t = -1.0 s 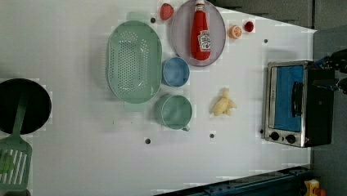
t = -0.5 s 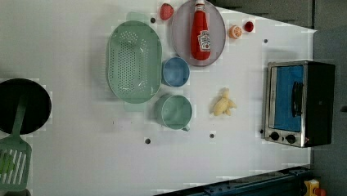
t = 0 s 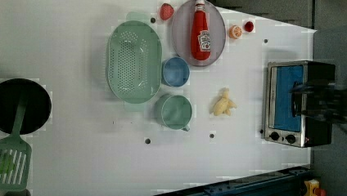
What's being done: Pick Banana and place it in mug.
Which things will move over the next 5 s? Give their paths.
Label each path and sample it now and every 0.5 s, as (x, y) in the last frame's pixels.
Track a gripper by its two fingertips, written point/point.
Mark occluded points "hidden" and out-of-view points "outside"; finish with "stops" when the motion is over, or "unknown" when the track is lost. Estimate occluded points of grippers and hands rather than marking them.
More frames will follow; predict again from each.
peeled yellow toy banana: (223, 104) (223, 104) (223, 104) (222, 105) (242, 102) (257, 101) (239, 112) (220, 121) (193, 118) (179, 114) (176, 112)
black robot gripper: (290, 92)/(299, 113) (229, 111)/(244, 125) (218, 109)/(232, 119) (215, 108)/(226, 114) (233, 104)/(243, 110) (246, 105)/(256, 111) (228, 116)/(238, 123) (210, 125)/(220, 133) (184, 121)/(194, 129) (177, 114)/(192, 128) outside

